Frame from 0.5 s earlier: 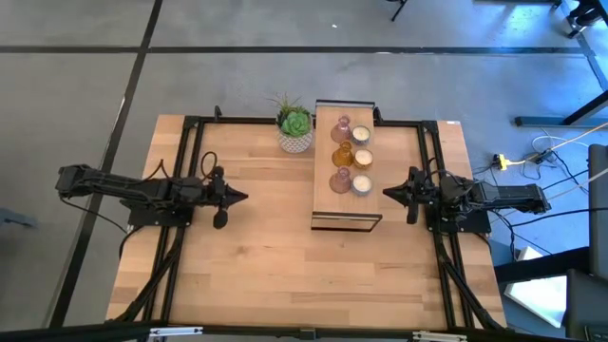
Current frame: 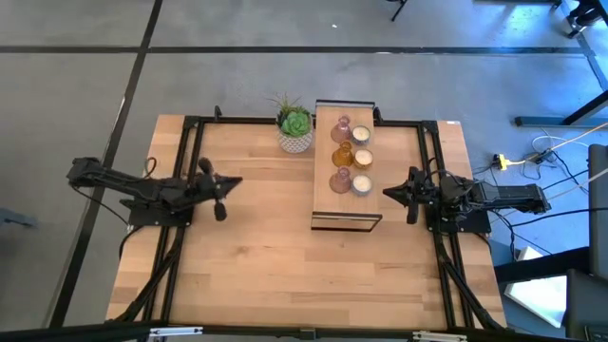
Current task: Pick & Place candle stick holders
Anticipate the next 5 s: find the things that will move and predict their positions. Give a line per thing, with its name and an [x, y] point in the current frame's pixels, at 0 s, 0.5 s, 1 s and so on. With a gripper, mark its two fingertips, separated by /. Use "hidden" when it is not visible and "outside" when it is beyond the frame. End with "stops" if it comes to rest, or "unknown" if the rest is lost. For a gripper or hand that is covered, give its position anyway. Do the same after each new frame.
robot's left gripper: [244, 182]/[244, 182] [238, 187]/[238, 187] [238, 208]/[237, 209] [239, 216]/[239, 217] stops

